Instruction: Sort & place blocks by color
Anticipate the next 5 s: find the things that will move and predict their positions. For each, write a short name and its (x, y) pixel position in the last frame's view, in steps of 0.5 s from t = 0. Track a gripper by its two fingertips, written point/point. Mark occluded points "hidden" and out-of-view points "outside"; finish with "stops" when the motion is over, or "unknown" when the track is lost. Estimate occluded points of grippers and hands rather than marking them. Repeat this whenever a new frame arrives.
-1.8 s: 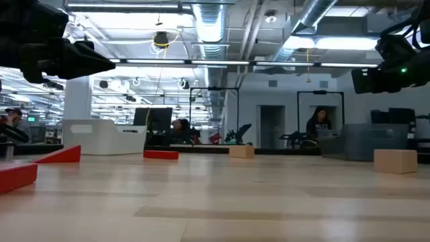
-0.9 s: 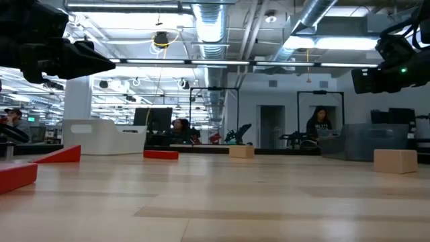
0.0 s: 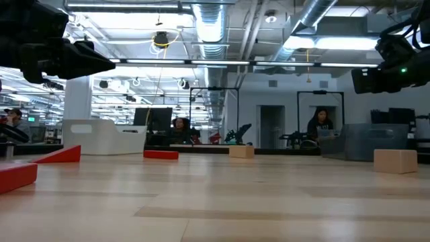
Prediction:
small tan wooden block: (242, 152) (242, 152) (242, 152) (242, 152) (242, 152) (242, 152) (242, 152) (243, 152) (244, 152) (252, 152) (269, 143)
robot's left gripper: (114, 67)/(114, 67) (114, 67)/(114, 67) (110, 65)/(110, 65) (113, 49)/(113, 49) (115, 51)/(115, 51) (121, 36)/(122, 36) (131, 62)/(133, 62) (135, 69)/(137, 69) (138, 61)/(141, 62) (149, 66)/(152, 66) (171, 81)/(173, 82)
robot's right gripper: (357, 86)/(359, 86) (357, 87)/(359, 87) (354, 83)/(355, 84) (353, 85)/(355, 86) (331, 84)/(332, 86) (297, 74)/(300, 80) (244, 117)/(255, 122) (232, 141)/(244, 144) (244, 149)/(250, 150) (257, 127)/(258, 127) (248, 146)/(262, 148)

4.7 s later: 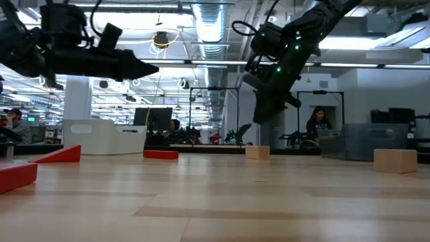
small tan wooden block: (257, 152) (277, 137) (298, 121) (320, 119) (346, 136) (357, 147) (358, 152) stops
flat red block: (161, 155) (161, 155) (161, 155) (161, 155) (161, 155) (161, 155) (161, 155) (161, 155) (161, 155) (162, 154) (169, 151)
robot's left gripper: (158, 70)/(160, 70) (179, 90)/(182, 91) (192, 104)/(195, 106) (192, 106)/(195, 108) (192, 106)/(195, 107) (192, 106)/(195, 108) (192, 106)/(195, 108) (189, 118)/(192, 120) (172, 106)/(175, 109) (151, 102)/(154, 104) (147, 109)/(150, 112)
robot's right gripper: (251, 123)/(256, 125) (252, 156)/(266, 157) (273, 136)/(278, 136) (330, 109)/(336, 107) (356, 140)/(363, 136) (357, 154)/(369, 146) (329, 127)/(343, 123) (265, 92)/(276, 96) (208, 94)/(218, 101) (167, 136)/(180, 139) (165, 161)/(176, 160)

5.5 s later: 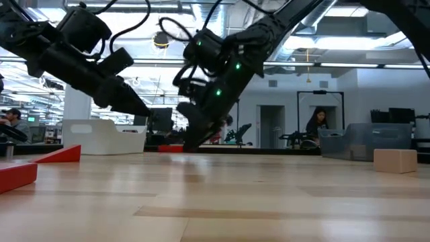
flat red block: (177, 149) (164, 130) (156, 123) (152, 112) (145, 107) (135, 106) (125, 104) (125, 122) (128, 134) stops
robot's left gripper: (152, 113)/(152, 114) (157, 107)/(152, 109) (157, 108)/(150, 109) (154, 113)/(149, 115) (153, 113)/(150, 114) (149, 95)/(151, 98) (118, 100)/(122, 103) (108, 108)/(116, 111) (113, 106)/(123, 111) (106, 86)/(115, 87) (100, 82)/(108, 83)
robot's right gripper: (183, 149)/(187, 149) (171, 132)/(175, 131) (165, 125)/(170, 125) (155, 113)/(160, 112) (156, 112)/(161, 112) (198, 118)/(210, 113) (209, 140)/(221, 135) (205, 140)/(216, 136) (160, 103)/(170, 110) (102, 84)/(113, 92) (64, 124)/(77, 125)

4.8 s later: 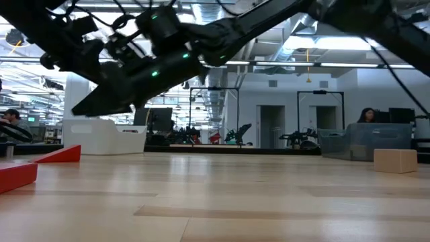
red wedge block: (61, 156) (61, 156) (55, 156) (50, 156) (47, 156) (42, 156) (42, 156) (42, 156) (65, 149) (104, 136) (144, 124)
robot's left gripper: (100, 82)/(108, 83) (100, 83)/(108, 83) (100, 83)/(108, 83) (100, 83)/(108, 83) (100, 83)/(108, 83) (100, 84)/(108, 83) (100, 85)/(109, 85) (105, 90)/(114, 91) (105, 90)/(114, 91) (102, 93)/(110, 95) (102, 92)/(109, 95)
robot's right gripper: (72, 111)/(86, 114) (59, 139)/(72, 139) (61, 150)/(71, 150) (73, 159)/(77, 159) (65, 149)/(72, 149) (50, 144)/(64, 146) (14, 149)/(38, 142) (40, 147)/(60, 146) (42, 157)/(56, 154) (105, 146)/(109, 147) (135, 134)/(138, 136)

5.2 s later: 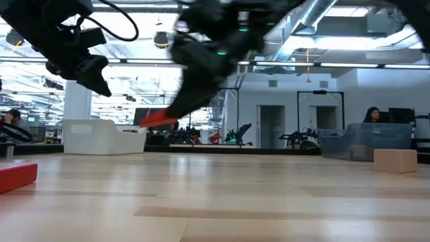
red wedge block: (159, 119) (286, 97) hidden hidden hidden hidden hidden hidden hidden hidden hidden
tan rectangular wooden block: (396, 161) (396, 161) (396, 161) (396, 161) (395, 161) (395, 161) (394, 161) (387, 162) (379, 162) (396, 93) hidden
robot's left gripper: (103, 92)/(110, 95) (122, 87)/(128, 87) (138, 94)/(143, 96) (140, 104)/(143, 107) (140, 105)/(143, 107) (138, 104)/(138, 106) (138, 94)/(136, 94) (137, 102)/(135, 103) (137, 116)/(134, 120) (175, 77)/(172, 79) (205, 60)/(200, 60)
robot's right gripper: (165, 115)/(168, 119) (293, 88)/(297, 86) (354, 124)/(359, 121) (354, 146)/(366, 139) (334, 123)/(350, 120) (343, 101)/(354, 109) (428, 158)/(407, 153) (394, 174)/(374, 167) (386, 175)/(370, 169) (395, 97)/(390, 99) outside

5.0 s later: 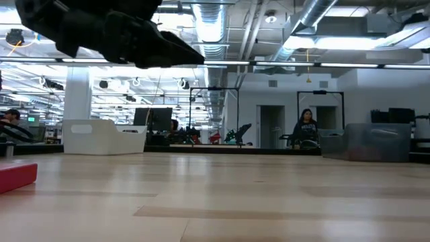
robot's left gripper: (205, 60)/(200, 60) (204, 60)/(197, 60) (195, 75)/(186, 75) (189, 91)/(183, 93) (163, 94)/(153, 100) (94, 109)/(76, 117) (39, 116)/outside (77, 157)/(51, 172) (82, 134)/(59, 143) outside (11, 158)/outside
robot's right gripper: outside outside outside outside (299, 52)/(304, 66) (148, 102)/(157, 114) (70, 143)/(86, 143) (79, 166)/(92, 160) (76, 167)/(89, 160) (43, 125)/(61, 127) (43, 128)/(61, 129)

